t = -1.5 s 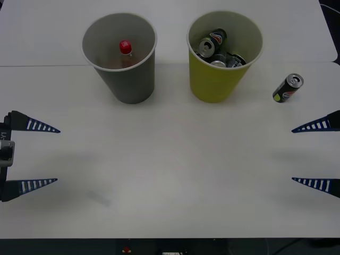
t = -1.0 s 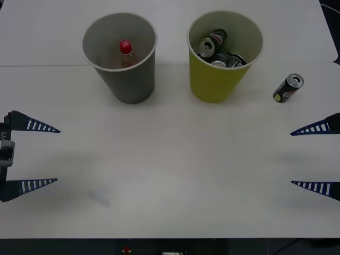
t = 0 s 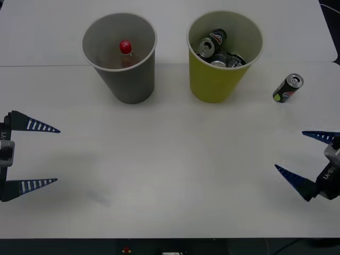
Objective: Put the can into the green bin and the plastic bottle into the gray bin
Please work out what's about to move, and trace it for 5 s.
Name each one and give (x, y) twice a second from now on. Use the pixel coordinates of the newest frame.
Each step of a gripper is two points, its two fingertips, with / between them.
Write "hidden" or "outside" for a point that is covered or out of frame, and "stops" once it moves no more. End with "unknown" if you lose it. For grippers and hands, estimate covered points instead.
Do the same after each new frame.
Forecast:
robot's right gripper: (279, 165)/(303, 134) (283, 152)/(318, 136) (288, 137)/(325, 133) (287, 127)/(322, 127) (285, 117)/(319, 118) (278, 105)/(311, 107) (271, 94)/(302, 96) (268, 86)/(298, 88) (267, 82)/(296, 85) (279, 83)/(286, 84) (284, 84)/(286, 84)

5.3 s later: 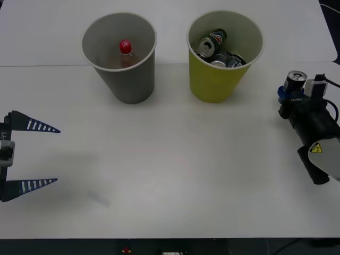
black Pepsi can: (292, 87) (299, 94) (312, 97) (325, 91) (326, 72) (312, 50) (291, 28) (260, 21) (238, 23) (238, 43) (237, 52)
robot's right gripper: (285, 86)/(288, 86) (291, 93)/(293, 92) (302, 97)/(304, 96) (312, 93)/(314, 92) (312, 76)/(314, 74) (302, 56)/(304, 54) (281, 35)/(283, 34) (252, 29)/(254, 27) (232, 31)/(234, 29) (223, 35)/(238, 22) (226, 25)/(250, 3)

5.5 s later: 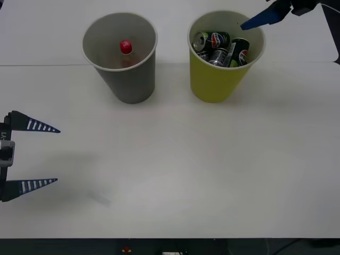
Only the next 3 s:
robot's right gripper: (247, 23)/outside (283, 61)/(295, 22) (309, 111)/(314, 65) (315, 139)/(316, 93) (311, 157)/(310, 112) (311, 172)/(309, 126) (315, 175)/(312, 128)

